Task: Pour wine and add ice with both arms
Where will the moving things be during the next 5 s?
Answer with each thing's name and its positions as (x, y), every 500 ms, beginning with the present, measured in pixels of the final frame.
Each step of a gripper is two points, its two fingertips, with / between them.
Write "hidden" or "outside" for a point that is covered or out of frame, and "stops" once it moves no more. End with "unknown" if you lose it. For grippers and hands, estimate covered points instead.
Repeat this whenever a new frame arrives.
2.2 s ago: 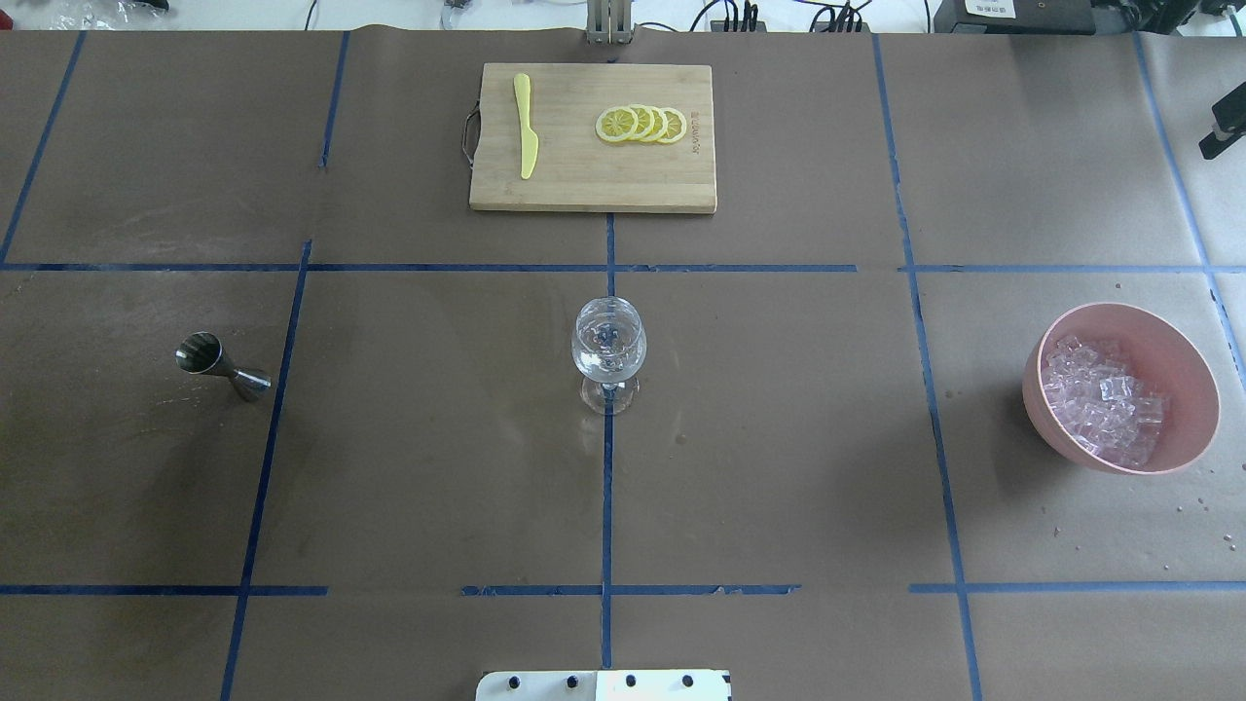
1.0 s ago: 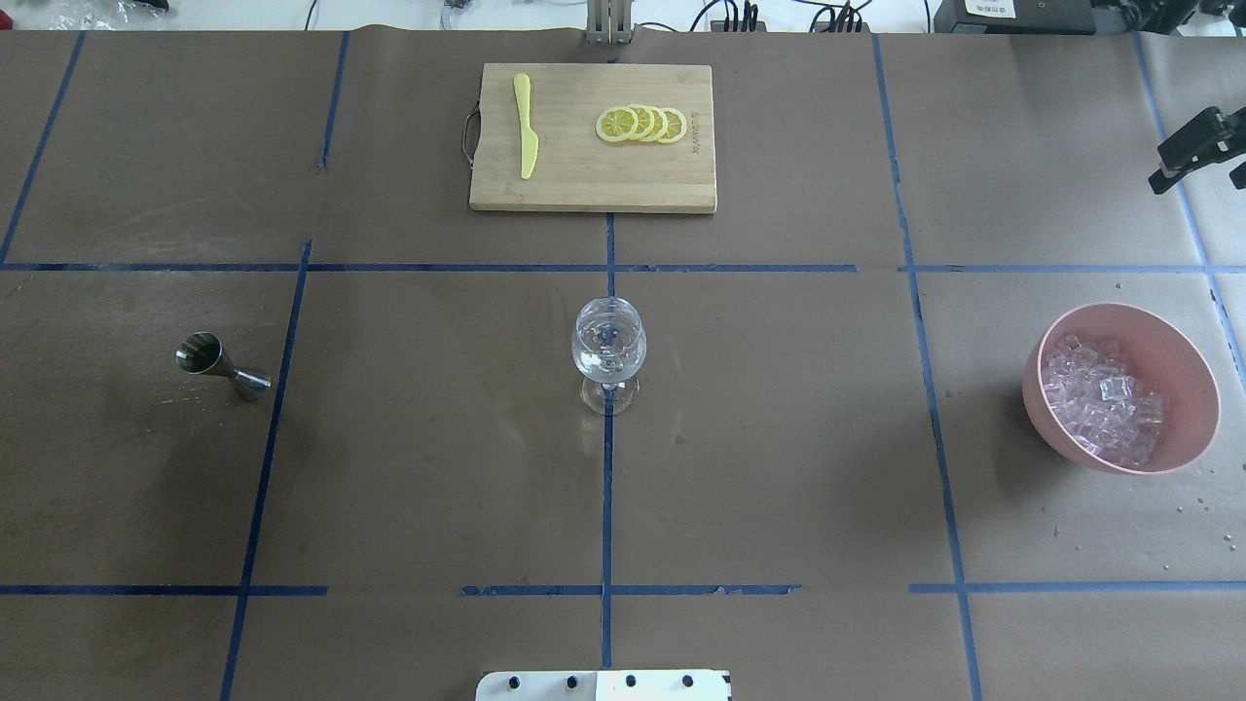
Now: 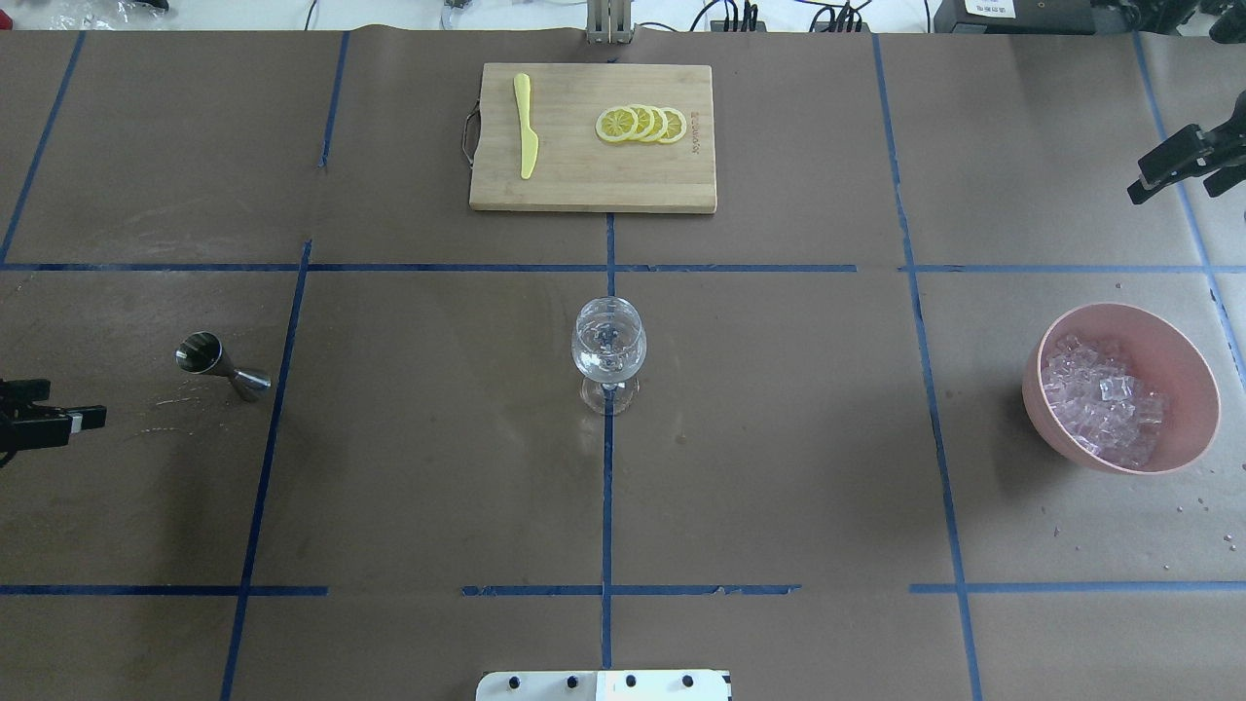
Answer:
robot's left gripper: (51, 388)/(102, 415) (83, 413)/(134, 442) (148, 425)/(207, 449) (176, 408)/(242, 427) (190, 393)/(259, 407) (198, 389)/(270, 403) (203, 385)/(275, 398) (196, 367)/(268, 379) (206, 359)/(273, 368) (204, 349)/(268, 358) (213, 347)/(267, 354)

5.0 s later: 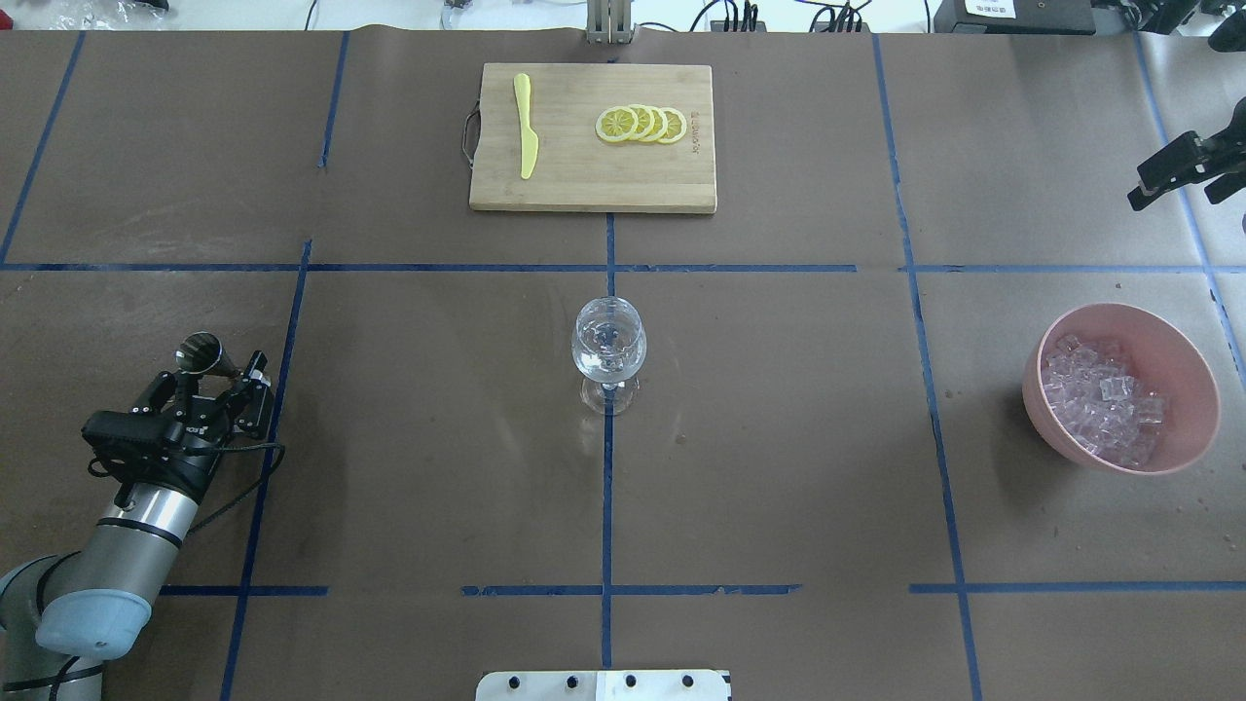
steel jigger: (222, 366) (231, 362) (244, 355) (298, 323) (355, 285) (403, 262) (445, 273) (514, 312) (554, 327) (562, 320) (558, 309)
robot's left gripper: (214, 347)/(266, 354) (238, 348)/(255, 350) (264, 341)/(280, 343) (318, 308)/(335, 312) (389, 257)/(408, 263) (418, 246)/(438, 253) (451, 258)/(470, 269) (516, 307)/(532, 321) (558, 325)/(571, 341) (544, 305)/(555, 323) (542, 298)/(551, 316)

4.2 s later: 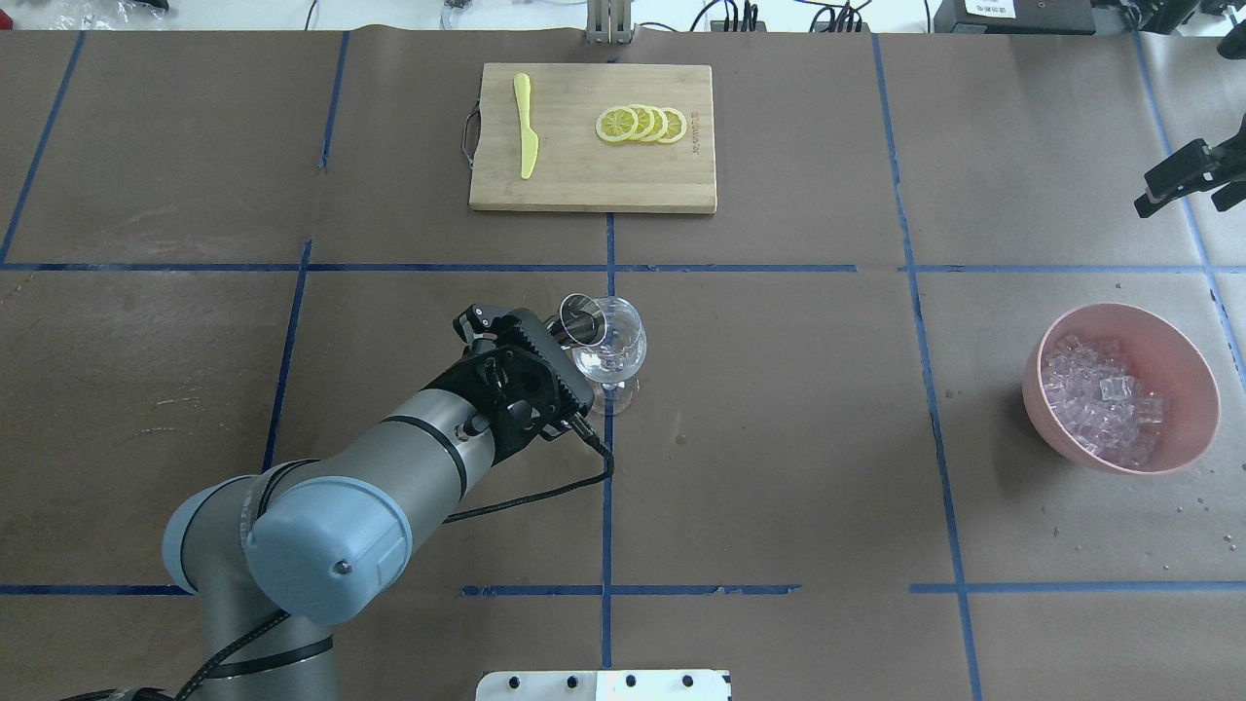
steel jigger: (565, 325) (561, 315) (557, 305) (552, 293) (547, 281) (546, 276) (543, 264) (519, 231) (436, 236) (339, 259) (239, 284)
robot's left gripper: (553, 319)/(565, 336) (540, 301)/(551, 319) (543, 293)/(551, 312) (540, 261)/(544, 280) (549, 252)/(548, 271) (553, 252)/(547, 270) (552, 241)/(547, 259) (514, 193)/(515, 213) (431, 211)/(440, 230) (315, 250)/(328, 266) (227, 294)/(243, 305)

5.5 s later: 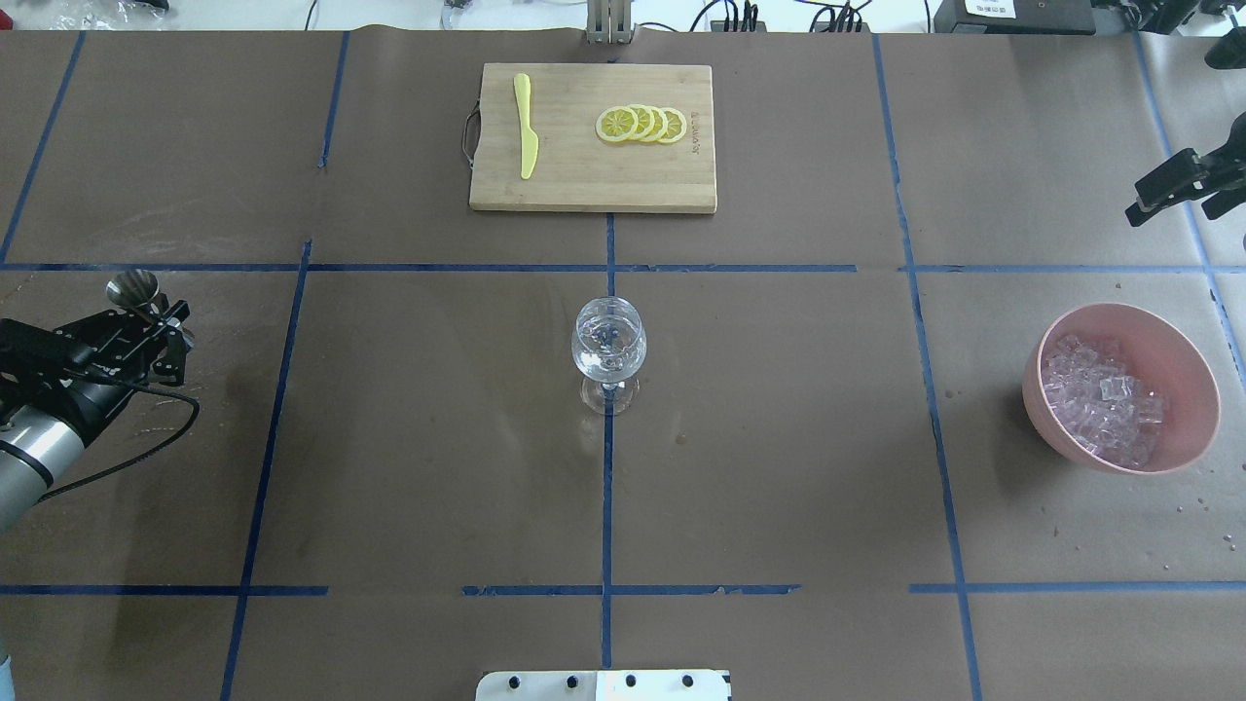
steel jigger: (148, 308) (141, 329) (137, 354) (131, 382) (123, 389) (131, 407) (136, 418) stops
robot's left gripper: (174, 299)/(191, 304) (152, 307)/(169, 310) (159, 358)/(175, 361) (157, 377)/(173, 380) (147, 377)/(164, 380) (155, 391)/(171, 394) (159, 397)/(176, 401) (155, 400)/(184, 406) (127, 406)/(192, 421) (100, 423)/(169, 450) (83, 458)/(145, 498)

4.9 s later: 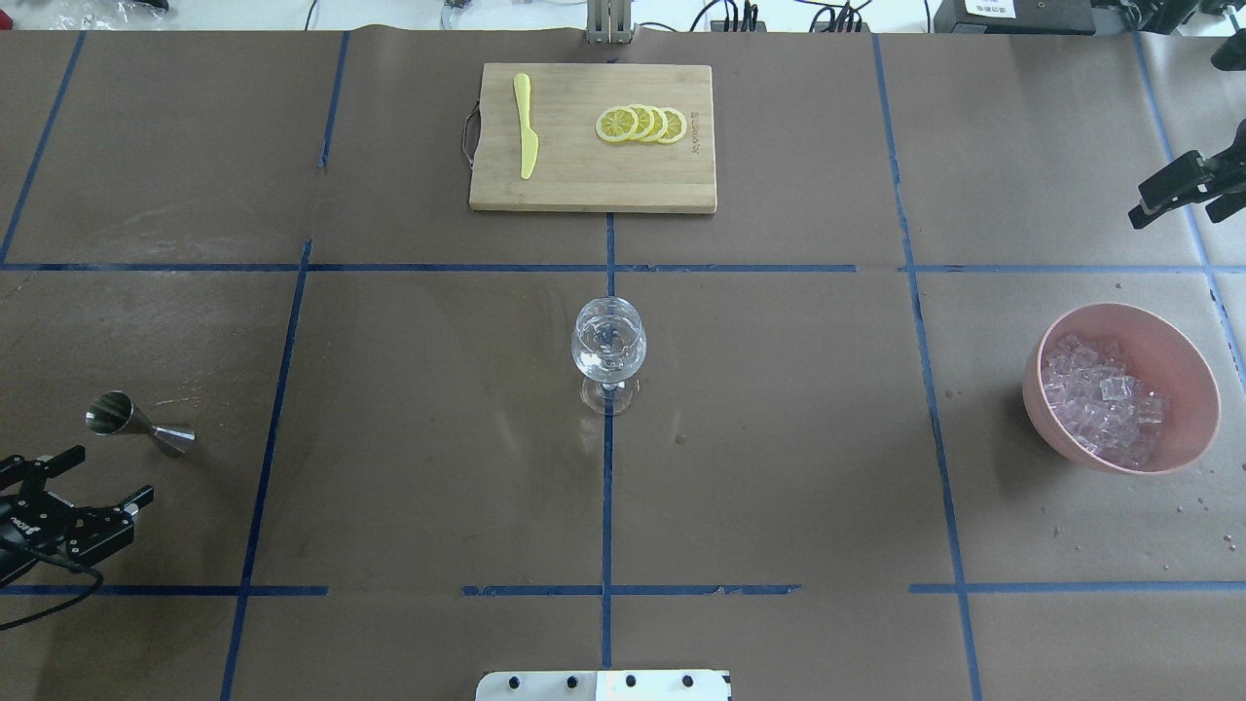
robot's left gripper: (89, 452)/(152, 490) (13, 444)/(75, 494) outside/(18, 437) outside outside outside stops
robot's right gripper: (1137, 223)/(1209, 216) (1139, 224)/(1211, 217) (1150, 248)/(1222, 240) (1127, 330)/(1202, 323) (1098, 380)/(1173, 373) (1090, 400)/(1163, 391) (1103, 403)/(1132, 399) (1097, 389)/(1117, 386) (1068, 339)/(1088, 337) (872, 312)/(892, 318) (644, 344)/(665, 354)

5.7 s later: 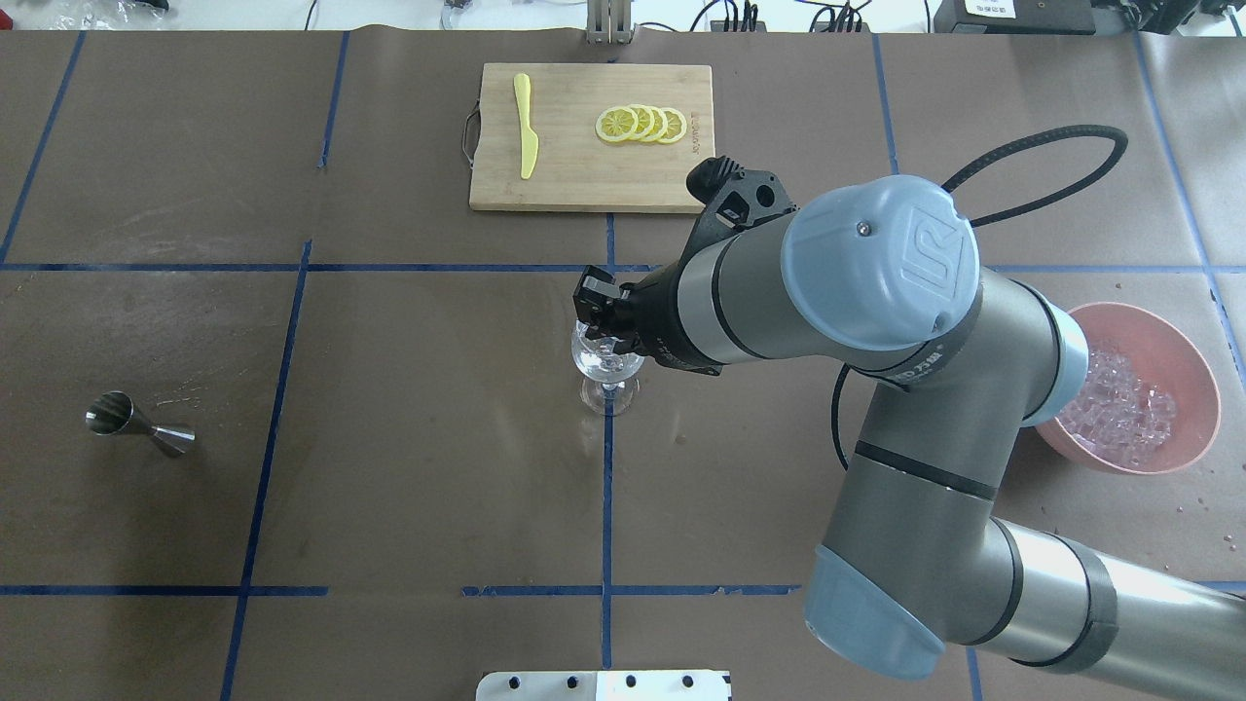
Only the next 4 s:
robot's right gripper: (591, 328)/(613, 339) (582, 313)/(605, 325) (579, 300)/(649, 338) (761, 286)/(838, 321) (1047, 239)/(1125, 249) outside outside outside outside

